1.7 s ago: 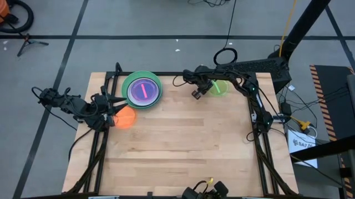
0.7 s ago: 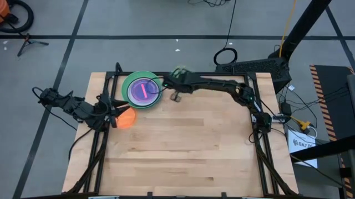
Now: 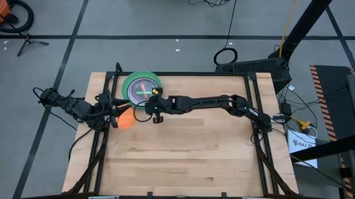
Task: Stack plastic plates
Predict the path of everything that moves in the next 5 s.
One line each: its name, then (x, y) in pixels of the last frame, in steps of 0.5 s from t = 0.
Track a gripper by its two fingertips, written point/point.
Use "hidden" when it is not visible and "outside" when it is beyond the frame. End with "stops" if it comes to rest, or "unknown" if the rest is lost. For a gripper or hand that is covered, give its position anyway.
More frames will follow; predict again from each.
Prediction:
robot's left gripper: (131, 101)/(132, 106) (131, 101)/(132, 106) (131, 101)/(132, 105) (130, 99)/(131, 104) (134, 104)/(135, 108) (145, 113)/(147, 117) (151, 108)/(153, 111) (148, 99)/(150, 102) (147, 103)/(149, 106) (141, 129)/(143, 132) (127, 119)/(131, 122)
robot's right gripper: (149, 103)/(149, 103) (148, 100)/(148, 100) (149, 101)/(149, 98) (149, 102)/(149, 97) (167, 112)/(167, 107) (179, 119)/(179, 115) (185, 119)/(185, 116) (186, 120)/(186, 117) (189, 121)/(189, 118) (189, 128)/(189, 124) (187, 127)/(187, 123)

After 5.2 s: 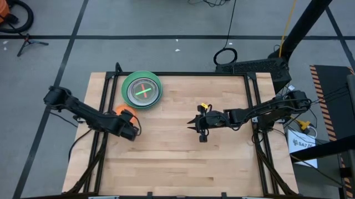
translucent orange plate: (125, 115) (128, 119) (130, 123) (131, 125) (130, 125) (130, 123) (130, 122) (137, 111) (144, 100) (151, 88) (147, 88)
robot's left gripper: (126, 120)/(130, 123) (125, 121)/(128, 124) (133, 129)/(136, 132) (140, 140)/(142, 144) (137, 133)/(138, 137) (136, 131)/(138, 135) (137, 133)/(137, 134) (140, 140)/(140, 140) (148, 119)/(148, 119) (154, 99)/(154, 99) (149, 92)/(149, 93)
robot's right gripper: (187, 127)/(187, 123) (186, 127)/(186, 123) (186, 126)/(186, 123) (185, 126)/(186, 123) (185, 126)/(186, 123) (185, 125)/(185, 121) (184, 112)/(184, 109) stops

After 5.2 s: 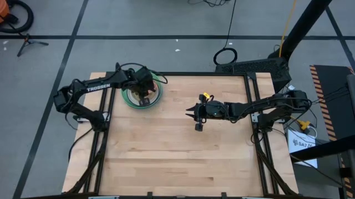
robot's left gripper: (148, 93)/(148, 94) (147, 96)/(147, 96) (147, 98)/(147, 99) (146, 96)/(147, 101) (147, 96)/(147, 102) (142, 105)/(142, 112) (140, 112)/(139, 119) (141, 115)/(139, 122) (141, 109)/(141, 115) stops
robot's right gripper: (185, 113)/(186, 110) (185, 113)/(186, 110) (185, 113)/(186, 110) (185, 113)/(186, 110) (187, 113)/(188, 110) (207, 110)/(208, 106) (217, 114)/(218, 111) (221, 116)/(221, 113) (225, 115)/(225, 114) (223, 111)/(223, 110) (223, 111)/(223, 110)

